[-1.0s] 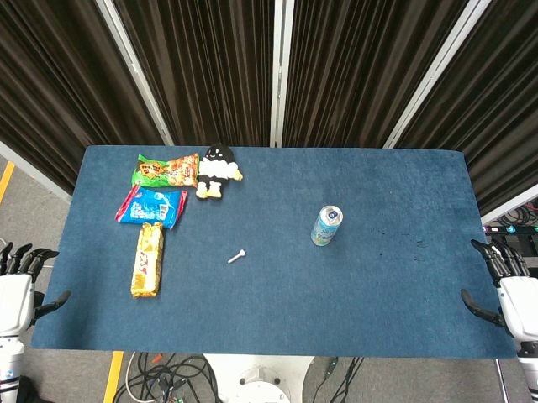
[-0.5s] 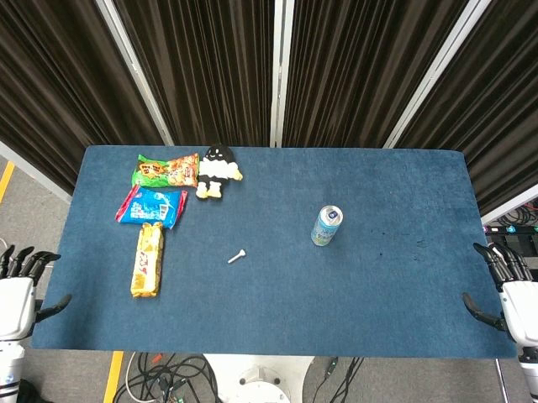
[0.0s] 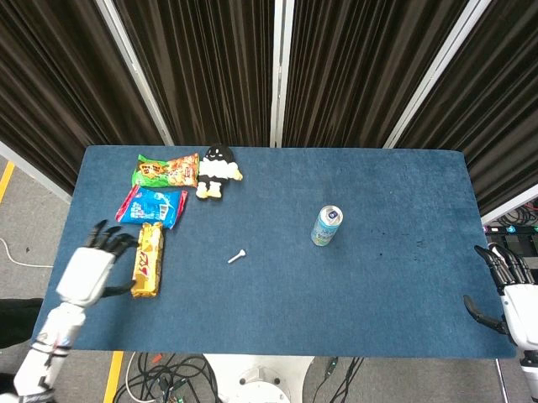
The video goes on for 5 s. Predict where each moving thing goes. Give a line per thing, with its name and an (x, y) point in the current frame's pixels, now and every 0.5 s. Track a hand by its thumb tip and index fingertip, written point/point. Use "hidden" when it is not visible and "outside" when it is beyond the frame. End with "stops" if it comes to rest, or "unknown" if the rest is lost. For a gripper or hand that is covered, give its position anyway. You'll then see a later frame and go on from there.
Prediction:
small white screw: (237, 256) (237, 256) (237, 256) (237, 256) (233, 250) (233, 249) (233, 249) (232, 247) (228, 242) (223, 240) (222, 242)
left robot hand: (135, 282)/(139, 244) (207, 279)/(216, 247) (228, 270)/(233, 246) (234, 264)/(236, 251) (229, 256)/(232, 247) (228, 253)/(231, 245) (228, 253)/(231, 244) (227, 250)/(230, 243) (224, 243)/(227, 236) stops
right robot hand: (466, 296)/(475, 247) (469, 296)/(479, 246) (469, 296)/(480, 246) (471, 297)/(482, 247) (472, 297)/(484, 247) (474, 298)/(486, 247) (475, 298)/(488, 248) stops

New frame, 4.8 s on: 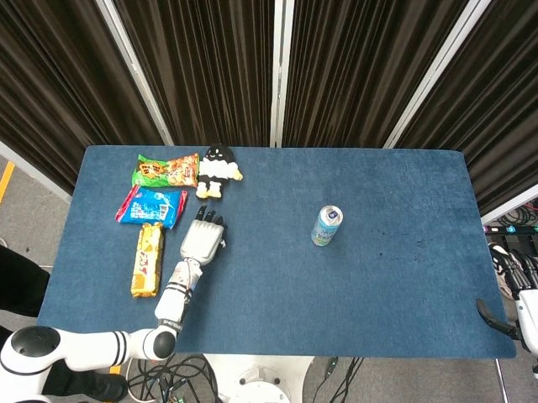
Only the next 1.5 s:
left robot hand: (221, 243)/(225, 234) (221, 244)/(226, 235) (216, 244)/(221, 219) (112, 229)/(108, 199)

